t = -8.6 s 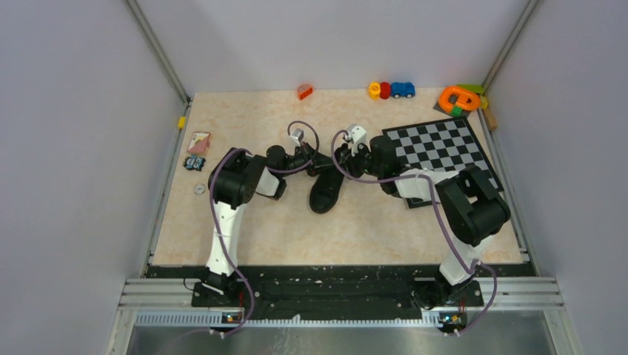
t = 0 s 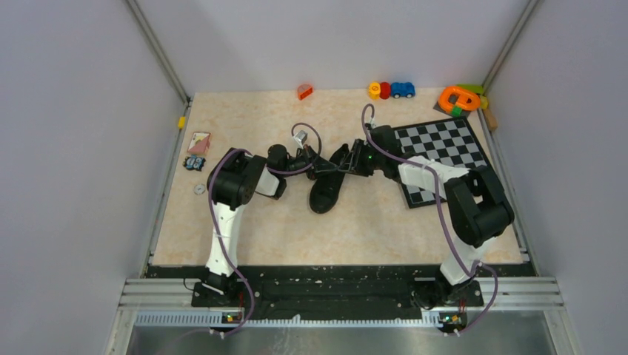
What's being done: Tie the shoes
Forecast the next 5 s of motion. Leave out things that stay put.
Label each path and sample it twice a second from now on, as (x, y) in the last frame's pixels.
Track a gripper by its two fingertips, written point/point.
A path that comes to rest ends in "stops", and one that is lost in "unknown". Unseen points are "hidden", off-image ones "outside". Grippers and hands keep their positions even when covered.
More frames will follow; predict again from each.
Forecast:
robot's right gripper: (340, 168)/(345, 170) (340, 168)/(341, 168) (340, 165)/(340, 165) (338, 162)/(338, 162) (333, 166)/(333, 166) (335, 163)/(335, 163) (334, 165)/(334, 165) (332, 164)/(334, 164) (335, 164)/(341, 166) (338, 166)/(338, 166) (338, 168)/(343, 169)

